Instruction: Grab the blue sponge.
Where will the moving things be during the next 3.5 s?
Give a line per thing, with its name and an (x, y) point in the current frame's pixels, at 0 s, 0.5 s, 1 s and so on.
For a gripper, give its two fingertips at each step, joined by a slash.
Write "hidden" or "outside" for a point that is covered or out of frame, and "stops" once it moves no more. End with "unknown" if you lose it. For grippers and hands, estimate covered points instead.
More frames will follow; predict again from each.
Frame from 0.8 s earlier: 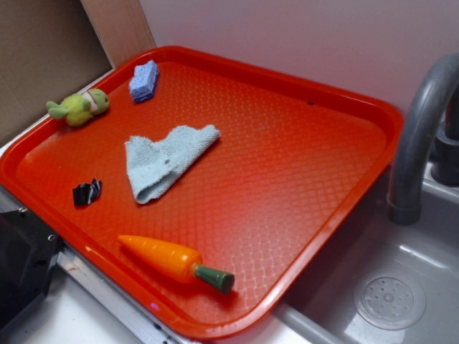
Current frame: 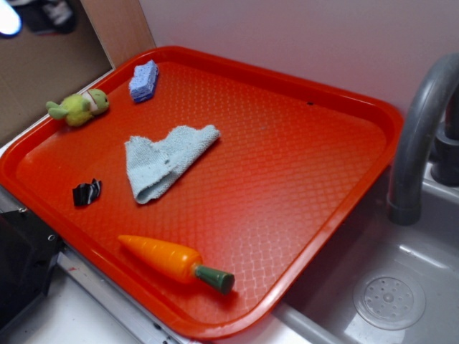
blue sponge: (144, 81) (144, 81) (144, 81) (144, 81) (143, 81) (139, 81) (132, 77) (122, 43)
black robot gripper: (13, 35)/(44, 33) (81, 38)/(123, 25) (106, 49)/(148, 38) (111, 61)/(151, 54) (115, 77)/(152, 73) (122, 85)/(150, 82) (122, 82)/(142, 81) (115, 46)/(136, 48)

